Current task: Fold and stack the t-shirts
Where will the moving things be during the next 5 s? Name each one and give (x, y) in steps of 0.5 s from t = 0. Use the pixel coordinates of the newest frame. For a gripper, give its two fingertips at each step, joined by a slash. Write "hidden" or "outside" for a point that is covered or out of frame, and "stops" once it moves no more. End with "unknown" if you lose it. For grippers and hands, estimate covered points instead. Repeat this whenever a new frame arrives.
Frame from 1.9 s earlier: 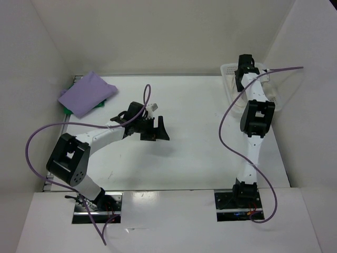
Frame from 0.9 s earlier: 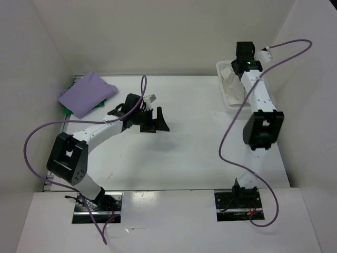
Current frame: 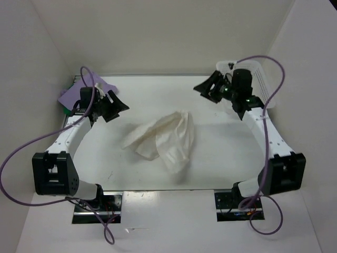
white t-shirt: (163, 140) (164, 146) (164, 146) (164, 146) (157, 140) (151, 123) (153, 100) (153, 113) (149, 116) stops
robot's left gripper: (119, 115)/(128, 108) (126, 141)/(135, 137) (125, 159)/(133, 153) (130, 159)/(134, 154) (131, 147)/(131, 147) (101, 73)/(101, 73) (57, 34)/(57, 34) (97, 71)/(97, 71) (81, 62)/(94, 52) (119, 113)/(125, 110) (142, 138)/(151, 134)
robot's right gripper: (195, 88)/(201, 93) (176, 152)/(180, 153) (164, 171)/(169, 170) (175, 182)/(184, 180) (177, 180)/(177, 180) (187, 92)/(187, 92) (246, 56)/(246, 56) (189, 44)/(189, 44) (207, 41)/(219, 48) (197, 125)/(199, 126) (190, 152)/(200, 156)

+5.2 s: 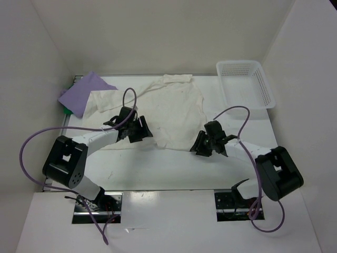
robot's left gripper: (143, 139)/(152, 135) (143, 135)/(153, 132) (143, 121)/(153, 117) (145, 129)/(155, 126) (162, 153)/(174, 150) (175, 147)/(176, 147) (156, 157)/(158, 154) (143, 143)/(148, 139) (132, 145)/(137, 141) (114, 143)/(119, 138) (97, 145)/(103, 137)
robot's right gripper: (191, 150)/(196, 153) (185, 136)/(185, 136) (192, 121)/(193, 122) (196, 125)/(199, 127) (197, 133)/(199, 134) (198, 135)/(202, 138) (186, 149)/(192, 152) (187, 143)/(190, 145) (183, 137)/(187, 139) (186, 142)/(186, 142) (190, 135)/(190, 135)

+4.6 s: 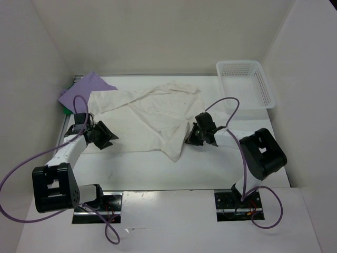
white t-shirt: (145, 119) (146, 118) (147, 116) (147, 116) (147, 116) (153, 107) (168, 88) (167, 81) (148, 48) (155, 55) (159, 109)
robot's left gripper: (112, 143)/(117, 138) (91, 145)/(95, 139) (87, 157)/(89, 152) (100, 164)/(103, 156) (99, 155)/(99, 154) (94, 117)/(94, 117) (65, 30)/(65, 30) (76, 42)/(76, 42) (69, 20)/(69, 20) (75, 61)/(75, 61) (94, 120)/(94, 120)
robot's right gripper: (186, 142)/(186, 142) (197, 125)/(197, 125) (209, 125)/(209, 125) (207, 128)/(207, 128) (207, 131)/(207, 131) (215, 110)/(215, 110) (275, 33)/(275, 33) (224, 11)/(224, 11) (228, 7)/(228, 7) (228, 51)/(228, 51) (218, 132)/(218, 132)

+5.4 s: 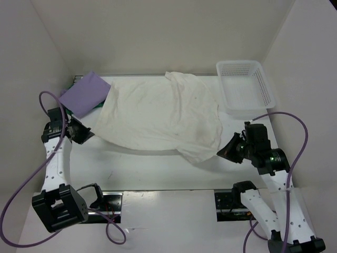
white t-shirt: (160, 115) (161, 112) (163, 108) (164, 105) (164, 105) (164, 105) (164, 105) (164, 105) (164, 113) (161, 121) (161, 123)
robot's left gripper: (93, 134)/(93, 134) (97, 132)/(97, 132) (99, 120)/(99, 120) (103, 116)/(104, 115) (99, 118)/(103, 114) (107, 140)/(110, 133) (109, 131)/(109, 131) (108, 129)/(108, 129) (99, 140)/(99, 140) (90, 152)/(98, 138) (98, 128)/(103, 123)
robot's right gripper: (218, 153)/(218, 153) (214, 138)/(214, 138) (220, 108)/(220, 108) (218, 102)/(218, 102) (220, 98)/(222, 99) (215, 125)/(218, 127) (218, 131)/(223, 135) (221, 127)/(222, 127) (230, 138)/(230, 138) (225, 139)/(229, 148) (221, 131)/(225, 135)

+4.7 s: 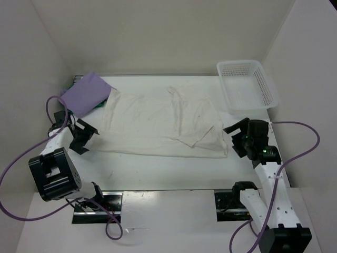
white t-shirt: (161, 123) (161, 123) (161, 123) (161, 123) (161, 123) (161, 123) (161, 123) (161, 124) (161, 126) (160, 134) (159, 137)
robot's left gripper: (89, 149)/(98, 134) (109, 123)/(112, 120) (147, 134)/(149, 133) (162, 145)/(165, 145) (161, 147)/(164, 146) (158, 149)/(161, 148) (148, 141)/(152, 140) (138, 145)/(142, 143) (139, 154)/(143, 152) (129, 155)/(135, 151) (113, 103)/(116, 101)
robot's right gripper: (225, 130)/(233, 145) (213, 134)/(213, 134) (193, 138)/(195, 140) (187, 144)/(192, 147) (189, 143)/(190, 144) (183, 130)/(183, 130) (175, 120)/(179, 122) (183, 137)/(183, 137) (168, 151)/(168, 151) (179, 165)/(182, 166) (191, 116)/(191, 116)

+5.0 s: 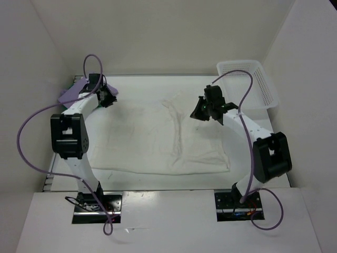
white t-shirt: (159, 137) (159, 137) (159, 137) (159, 137) (159, 137) (159, 137) (159, 137) (159, 138) (160, 139) (160, 141) (161, 148)
robot's left gripper: (113, 103)/(116, 101) (106, 101)/(111, 97) (106, 105)/(111, 102) (108, 105)/(111, 103) (111, 103)/(111, 103) (110, 106)/(110, 106) (110, 105)/(110, 105) (109, 104)/(109, 104) (108, 102)/(108, 102) (101, 107)/(101, 107) (96, 121)/(96, 121)
robot's right gripper: (191, 116)/(191, 116) (189, 105)/(190, 105) (185, 99)/(186, 100) (182, 92)/(187, 94) (182, 90)/(188, 92) (180, 89)/(186, 91) (177, 92)/(178, 92) (182, 86)/(182, 86) (201, 101)/(201, 101) (210, 121)/(210, 121) (214, 141)/(214, 141)

